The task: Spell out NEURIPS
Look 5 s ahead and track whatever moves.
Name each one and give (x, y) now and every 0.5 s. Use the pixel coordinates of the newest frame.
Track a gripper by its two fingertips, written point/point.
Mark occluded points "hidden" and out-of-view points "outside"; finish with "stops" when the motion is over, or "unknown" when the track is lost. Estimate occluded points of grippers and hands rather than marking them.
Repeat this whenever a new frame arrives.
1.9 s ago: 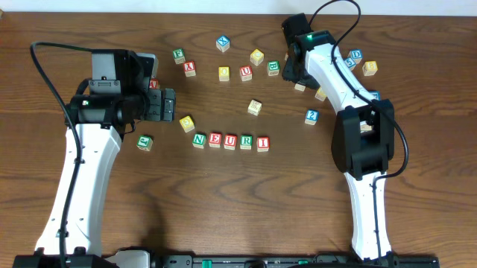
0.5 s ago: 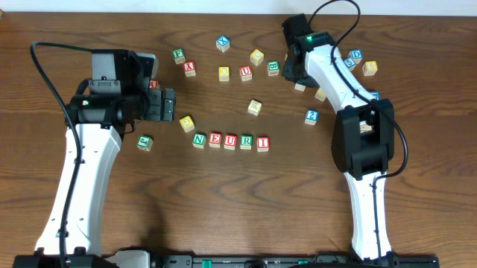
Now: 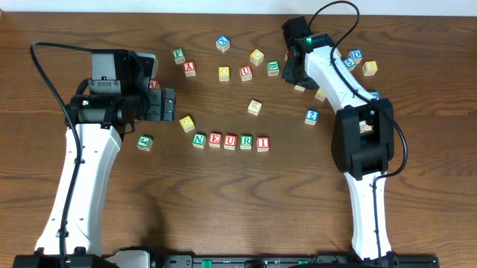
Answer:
blue P letter block: (300, 84) (300, 84) (300, 84) (300, 84) (300, 84) (300, 85) (306, 74) hidden hidden hidden hidden
robot's right gripper: (298, 79)/(309, 82) (298, 80)/(309, 84) (298, 80)/(308, 84) (298, 80)/(306, 83) (298, 80)/(305, 83) (299, 82)/(305, 84) (310, 67)/(318, 68) (292, 79)/(300, 80) (296, 134)/(303, 135) (287, 140)/(294, 141) (283, 131)/(290, 131)

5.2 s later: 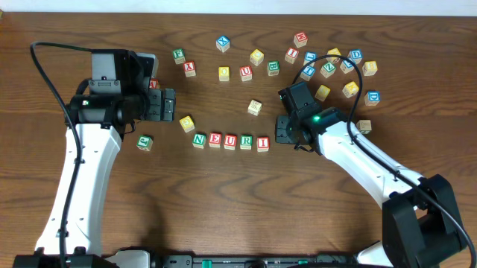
robot's right gripper: (284, 131)/(291, 132) (283, 136)/(289, 137) (275, 140)/(282, 140) (274, 141)/(281, 141) (275, 141)/(282, 141) (275, 141)/(282, 141) (272, 143)/(278, 143) stops

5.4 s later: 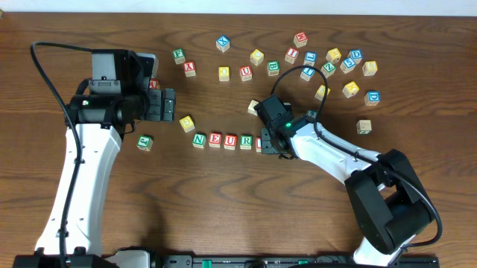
robot's right gripper: (271, 143)/(282, 143) (271, 143)/(282, 143) (274, 143)/(283, 143) (272, 137)/(282, 136) (269, 110)/(280, 110) (276, 89)/(290, 89) (303, 89)/(319, 93) (324, 83)/(339, 89) (315, 73)/(336, 83) (307, 75)/(326, 82) (320, 76)/(339, 85)

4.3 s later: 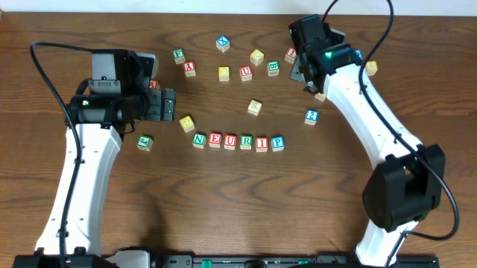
robot's right gripper: (304, 69)/(326, 77) (314, 77)/(333, 85) (323, 72)/(342, 82) (315, 83)/(333, 91) (316, 82)/(334, 91) (316, 82)/(334, 90) (316, 84)/(333, 92) (315, 86)/(332, 94) (315, 85)/(331, 93) (317, 87)/(329, 94) (319, 88)/(328, 93)

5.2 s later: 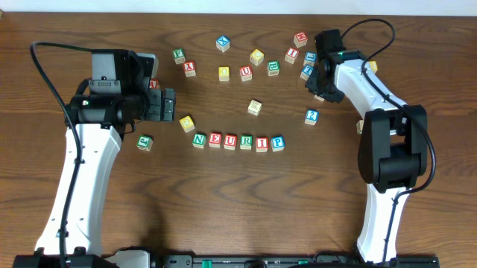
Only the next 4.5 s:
yellow S letter block: (321, 93) (321, 93) (321, 92) hidden hidden hidden hidden (303, 129) (294, 135) (292, 138)
robot's right gripper: (319, 89)/(328, 93) (320, 89)/(327, 93) (320, 89)/(327, 92) (320, 89)/(327, 92) (329, 72)/(335, 74) (316, 91)/(323, 91) (305, 102)/(312, 101) (299, 128)/(305, 127) (289, 133)/(295, 132) (289, 137)/(295, 136)

